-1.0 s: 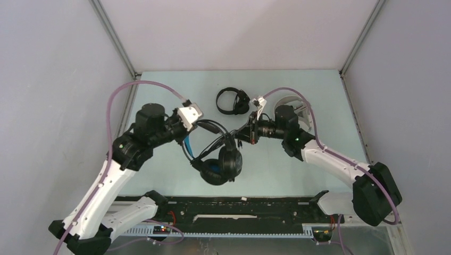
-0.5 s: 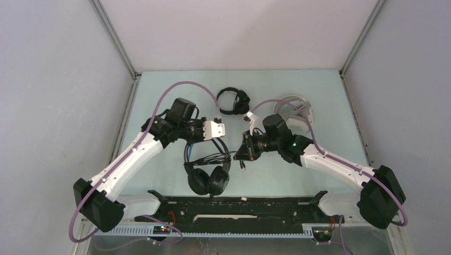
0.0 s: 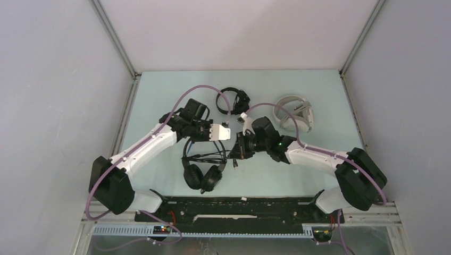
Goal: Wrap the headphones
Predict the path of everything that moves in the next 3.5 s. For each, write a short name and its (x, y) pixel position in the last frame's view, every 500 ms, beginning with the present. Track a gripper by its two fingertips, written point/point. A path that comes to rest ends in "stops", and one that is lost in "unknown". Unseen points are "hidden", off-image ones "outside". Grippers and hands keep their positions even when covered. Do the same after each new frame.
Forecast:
robot's left gripper: (206, 136)/(206, 136) (208, 137)/(208, 137) (208, 138)/(208, 139) (207, 136)/(207, 143) (207, 133)/(206, 149) (204, 121)/(205, 142) (180, 102)/(200, 119) (159, 112)/(182, 116)
robot's right gripper: (229, 156)/(229, 156) (231, 161)/(231, 161) (230, 161)/(230, 161) (232, 158)/(232, 158) (232, 159)/(233, 159) (234, 159)/(238, 159) (240, 144)/(255, 140) (278, 117)/(299, 114)

